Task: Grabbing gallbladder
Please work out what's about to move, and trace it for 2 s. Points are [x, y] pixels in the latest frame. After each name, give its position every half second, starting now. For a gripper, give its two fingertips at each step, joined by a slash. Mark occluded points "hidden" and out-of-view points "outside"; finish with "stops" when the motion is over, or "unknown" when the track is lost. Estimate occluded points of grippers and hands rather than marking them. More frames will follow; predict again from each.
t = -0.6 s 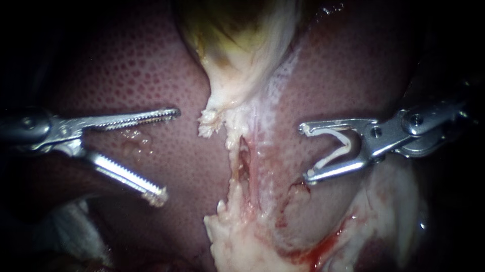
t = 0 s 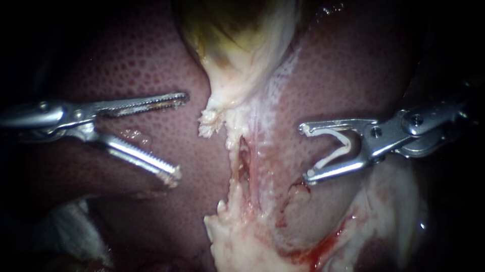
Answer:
left gripper: [188, 97]/[178, 178] [198, 103]/[192, 158] [208, 109]/[206, 137] [210, 110]/[211, 117] [182, 94]/[183, 101]

